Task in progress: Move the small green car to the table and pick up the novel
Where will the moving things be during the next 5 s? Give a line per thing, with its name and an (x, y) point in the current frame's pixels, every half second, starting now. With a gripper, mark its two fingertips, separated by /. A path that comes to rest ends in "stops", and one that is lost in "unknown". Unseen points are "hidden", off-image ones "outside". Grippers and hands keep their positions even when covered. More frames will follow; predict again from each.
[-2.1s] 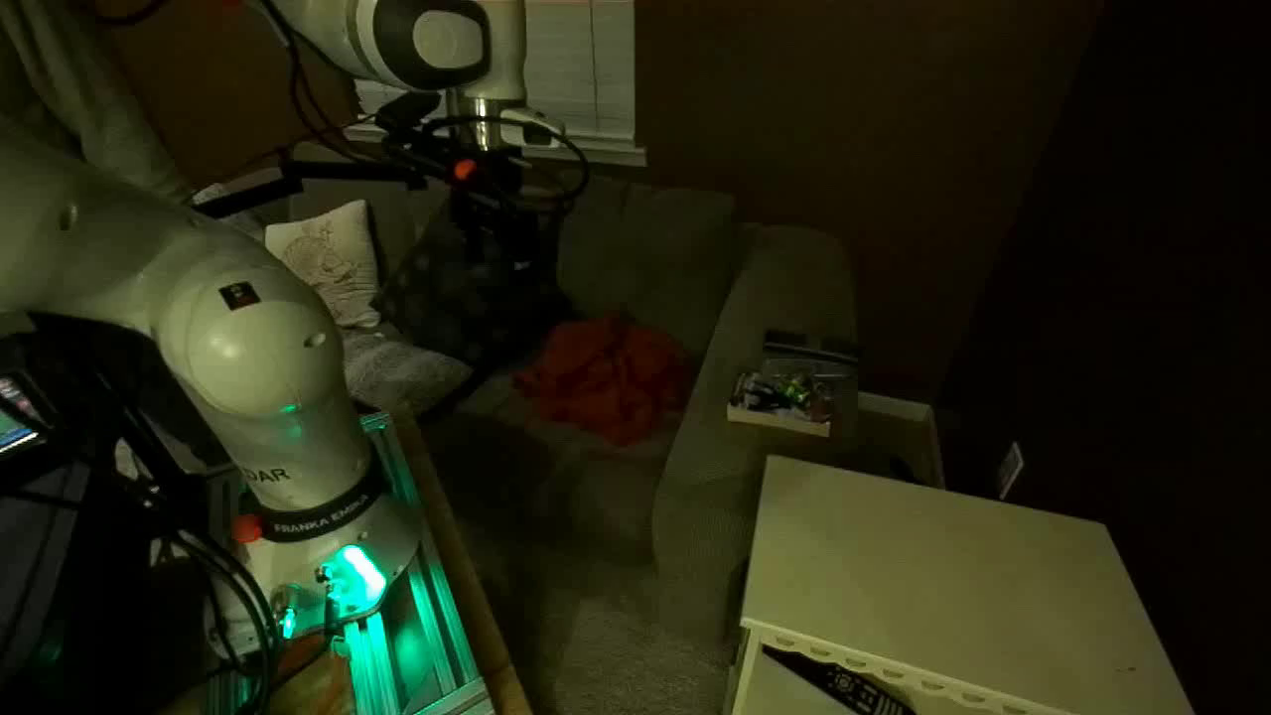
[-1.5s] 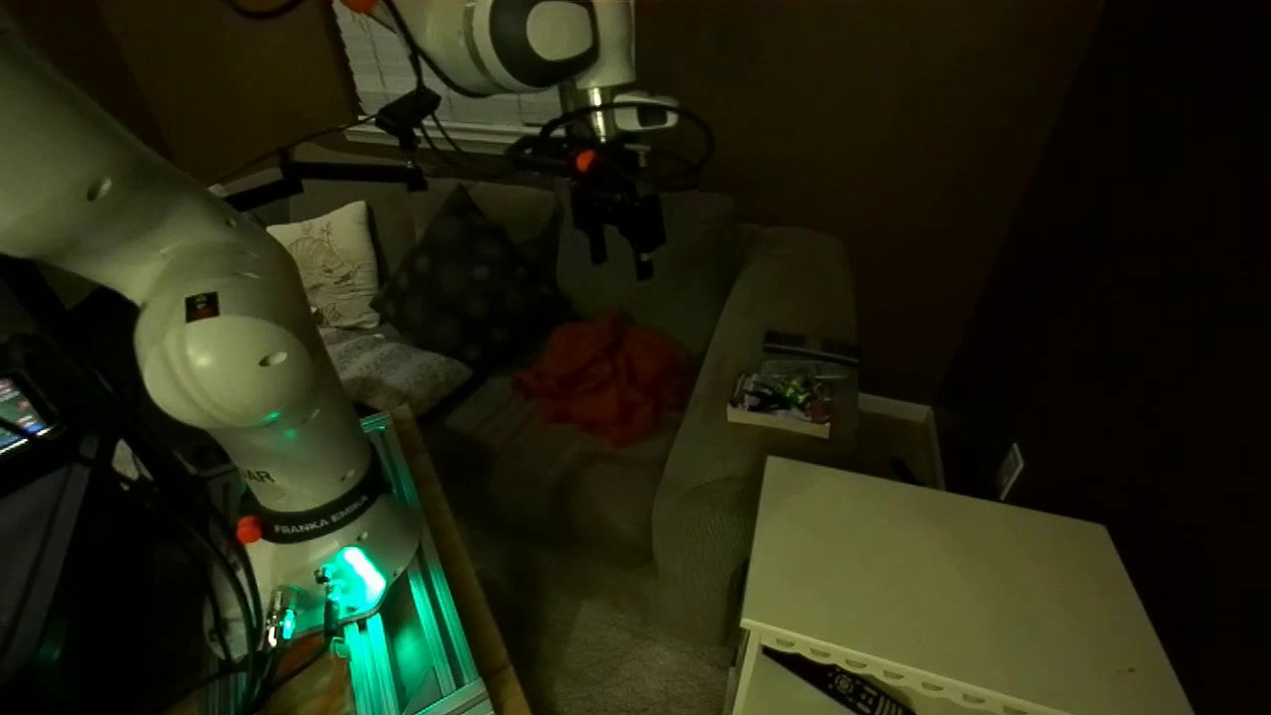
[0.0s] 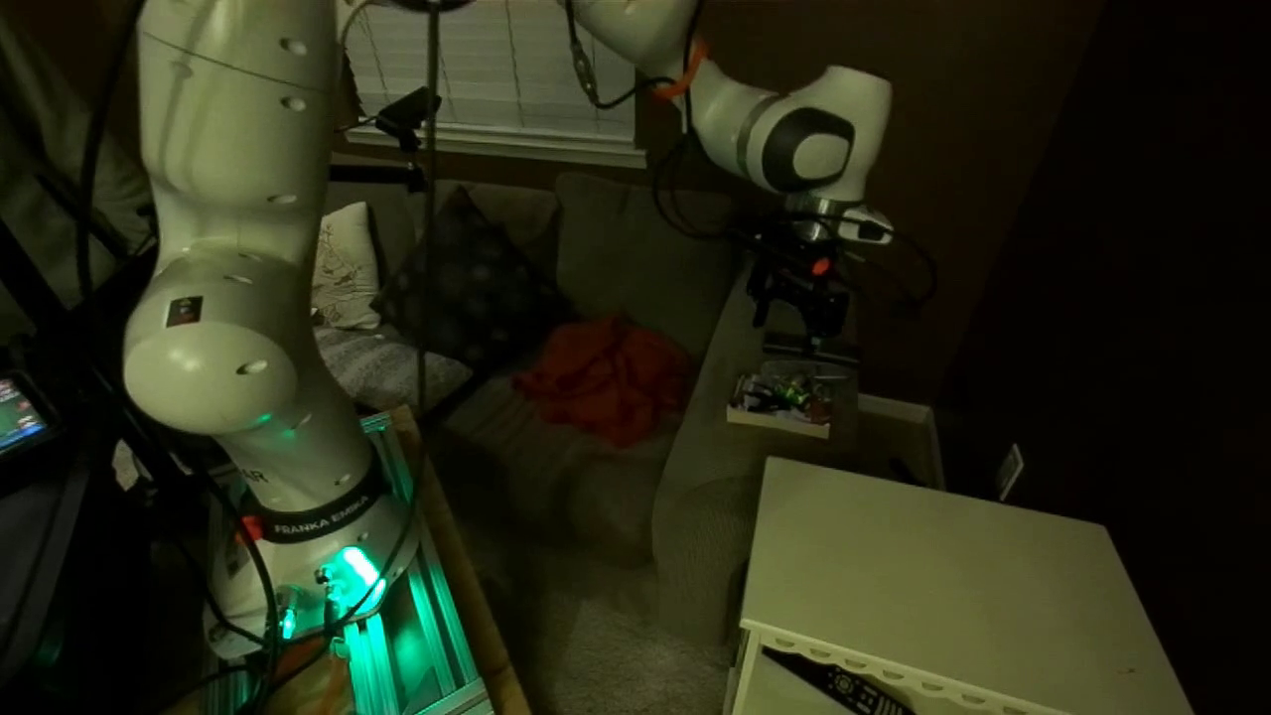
small green toy car: (792, 391) (792, 391) (792, 391) (795, 391) (800, 391) (804, 385) (813, 367) (874, 351) (941, 340) (1070, 397) (1092, 447)
gripper: (808, 352)/(764, 325) (816, 364)/(771, 336) (834, 396)/(789, 371) (817, 389)/(774, 366) (831, 396)/(797, 377) (832, 388)/(806, 374) (827, 368)/(800, 355) (869, 348)/(839, 336) (969, 337)/(936, 321) (1104, 397)/(1069, 371) (1131, 451)/(1095, 420)

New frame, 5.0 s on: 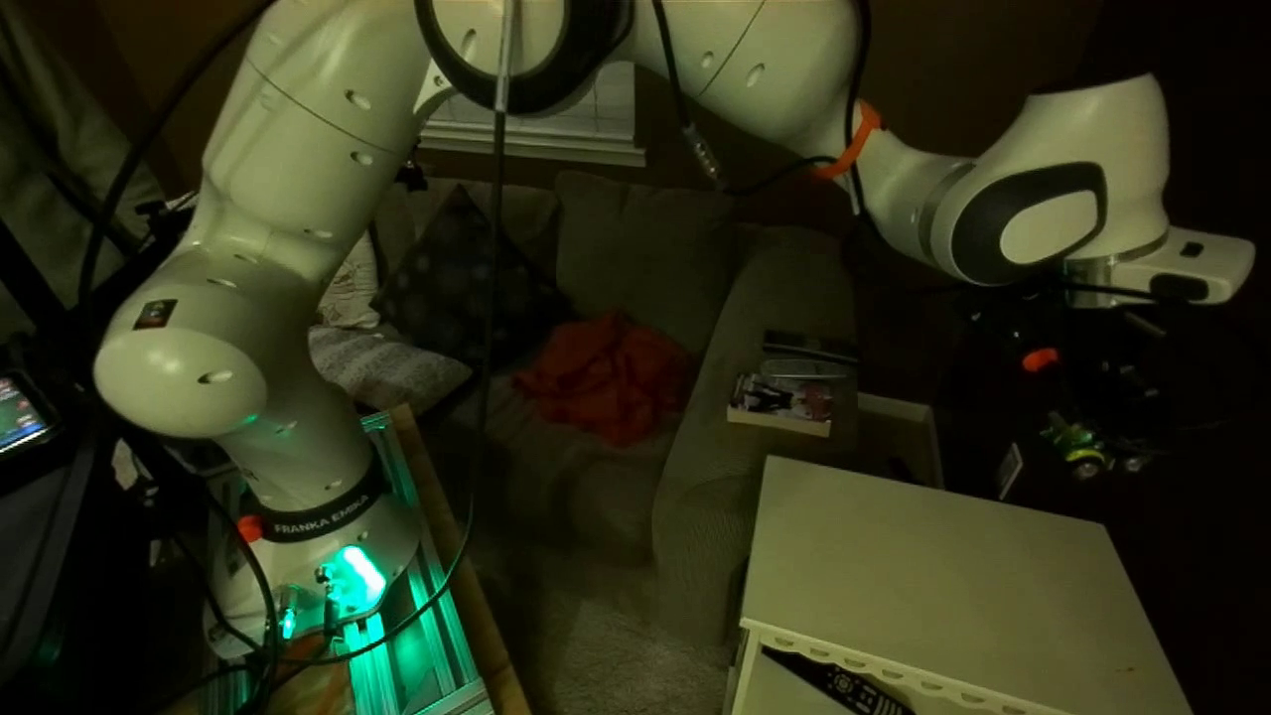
small green toy car: (1092, 447) (1073, 503) (1050, 516) (1039, 524) stops
gripper: (1131, 451)/(1095, 420) (1109, 522)/(1080, 487) (1075, 527)/(1054, 493) (1071, 542)/(1055, 505) (1081, 523)/(1051, 470) (992, 393)/(951, 356) (969, 394)/(929, 356) (923, 449)/(885, 402) (857, 432)/(822, 387) (859, 436)/(819, 397) (837, 428)/(795, 402)

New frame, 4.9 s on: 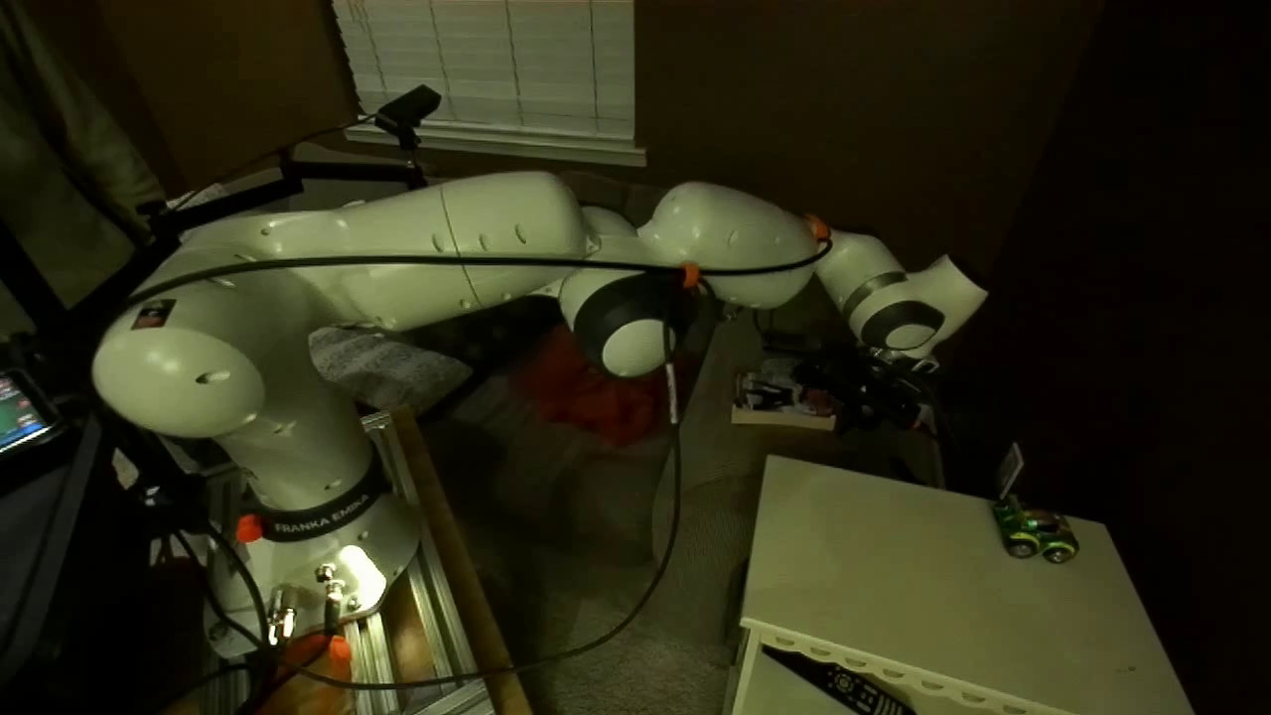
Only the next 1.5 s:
gripper: (841, 434)/(800, 406) (836, 421)/(805, 404) (834, 396)/(822, 389) (842, 373)/(841, 372)

